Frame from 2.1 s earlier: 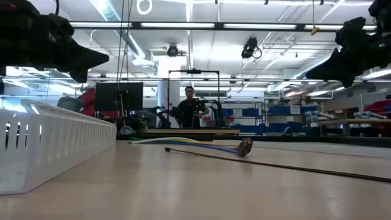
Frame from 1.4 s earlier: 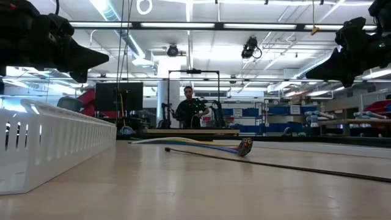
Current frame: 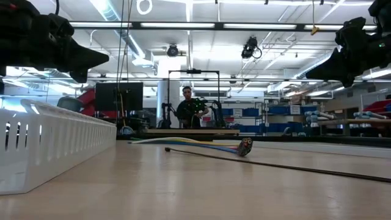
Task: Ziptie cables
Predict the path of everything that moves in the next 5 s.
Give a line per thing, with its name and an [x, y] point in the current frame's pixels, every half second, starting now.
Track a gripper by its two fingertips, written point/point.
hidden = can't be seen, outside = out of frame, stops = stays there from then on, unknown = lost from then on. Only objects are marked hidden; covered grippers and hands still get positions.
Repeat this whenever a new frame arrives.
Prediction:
robot's left gripper: [108, 58]/[108, 57] [108, 58]/[108, 57] [108, 58]/[108, 57] [108, 58]/[108, 57] [108, 53]/[108, 52] [109, 53]/[109, 52] [109, 52]/[109, 51] [126, 44]/[125, 43] [155, 66]/[151, 60] [172, 105]/[163, 103] [181, 129]/[171, 130]

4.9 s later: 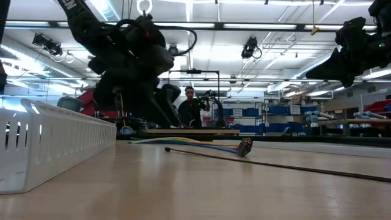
black zip tie: [279, 166] [279, 166] [280, 160] [279, 159] [279, 159] [279, 159] [279, 160] [275, 157] stops
white slotted plastic basket: [49, 142] [45, 142] [45, 142] [44, 142] [44, 142] [44, 142] [40, 136] [46, 141] stops
robot's left gripper: [179, 125]/[170, 125] [179, 151]/[169, 153] [168, 159]/[167, 159] [171, 136]/[171, 136] [170, 136]/[168, 136] [175, 136]/[166, 140] [176, 147]/[170, 150] [169, 148]/[168, 148] [163, 115]/[163, 115] [173, 137]/[167, 140] [166, 152]/[162, 154]
robot's right gripper: [307, 75]/[307, 75] [307, 75]/[307, 75] [307, 75]/[307, 75] [307, 74]/[307, 75] [307, 74]/[307, 75] [307, 74]/[307, 75] [306, 73]/[306, 73] [305, 71]/[305, 71] [305, 70]/[305, 70] [305, 69]/[305, 69] [304, 66]/[304, 67]

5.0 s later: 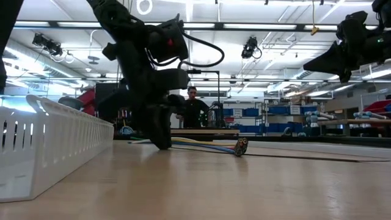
black zip tie: [274, 156] [272, 156] [272, 156] [272, 156] [272, 156] [272, 156] [272, 156] [273, 156] [274, 156] [276, 157] [263, 146]
robot's left gripper: [166, 152]/[162, 154] [163, 131]/[163, 131] [167, 92]/[167, 92] [146, 93]/[146, 93] [136, 103]/[136, 103] [133, 100]/[133, 100] [118, 101]/[118, 101] [119, 100]/[118, 100] [118, 99]/[118, 99] [121, 93]/[121, 93] [124, 87]/[124, 87]
robot's right gripper: [304, 66]/[304, 67] [304, 64]/[304, 65] [304, 64]/[304, 65] [304, 64]/[304, 64] [296, 45]/[296, 45] [242, 74]/[242, 74] [201, 95]/[201, 95] [164, 122]/[170, 123] [169, 144]/[175, 146] [180, 152]/[181, 152] [174, 125]/[174, 125]

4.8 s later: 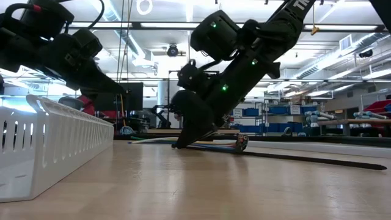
black zip tie: [277, 156] [241, 130] [217, 109] [213, 121] [199, 146] [198, 146] [198, 146] [198, 146] [199, 147] [203, 148] [208, 147]
robot's left gripper: [123, 89]/[123, 89] [126, 81]/[126, 81] [129, 78]/[129, 77] [145, 75]/[144, 69] [165, 82]/[166, 78] [165, 85]/[165, 81] [165, 91]/[166, 88] [163, 94]/[166, 92] [162, 98]/[164, 96] [161, 101]/[163, 99] [161, 102]/[163, 100]
robot's right gripper: [177, 145]/[177, 145] [176, 88]/[176, 88] [207, 50]/[207, 50] [220, 53]/[220, 53] [220, 71]/[220, 71] [290, 108]/[290, 108] [249, 119]/[249, 119] [210, 129]/[215, 136] [205, 141]/[212, 147] [202, 138]/[208, 143] [191, 147]/[191, 148]

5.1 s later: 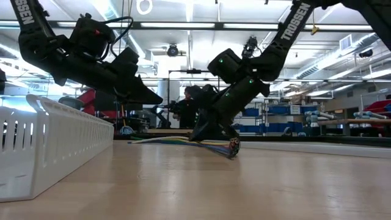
black zip tie: [210, 147] [202, 128] [200, 127] [200, 128] [202, 129] [202, 128] [201, 128] [200, 129] stops
bundle of coloured cables: [188, 142] [185, 131] stops
robot's left gripper: [161, 102]/[163, 101] [161, 101]/[163, 100] [165, 92]/[167, 90] [175, 108]/[177, 107] [177, 106]/[177, 105] [169, 101]/[169, 101] [169, 107]/[169, 109] [172, 101]/[172, 103] [173, 100]/[173, 99] [176, 91]/[176, 88] [176, 90]/[176, 89]
robot's right gripper: [190, 142]/[190, 142] [188, 113]/[188, 113] [185, 110]/[185, 110] [179, 103]/[179, 103] [183, 109]/[183, 109] [183, 109]/[183, 109] [180, 105]/[180, 105] [180, 105]/[180, 105] [180, 105]/[180, 105] [175, 100]/[175, 100] [176, 100]/[176, 100]

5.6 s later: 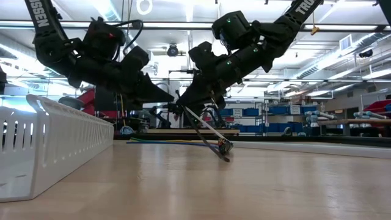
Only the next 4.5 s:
black zip tie: [196, 129] [196, 120] [196, 119] [192, 116] [182, 108] [176, 103] [178, 100] [182, 99] [179, 100] [175, 103]
bundle of coloured cables: [185, 132] [181, 136] [181, 136] [181, 143] stops
robot's left gripper: [173, 100]/[173, 100] [169, 108]/[169, 108] [172, 103]/[172, 101] [164, 114]/[165, 111] [174, 83]/[173, 78] [175, 71]/[175, 69] [176, 65]/[176, 64] [176, 62]/[176, 62] [175, 65]/[175, 65] [174, 71]/[174, 71]
robot's right gripper: [176, 101]/[176, 101] [179, 91]/[179, 91] [181, 94]/[181, 94] [182, 96]/[182, 96] [170, 72]/[170, 72] [167, 62]/[167, 62] [166, 57]/[166, 57] [166, 55]/[166, 55] [169, 56]/[171, 60] [203, 57]/[205, 60]

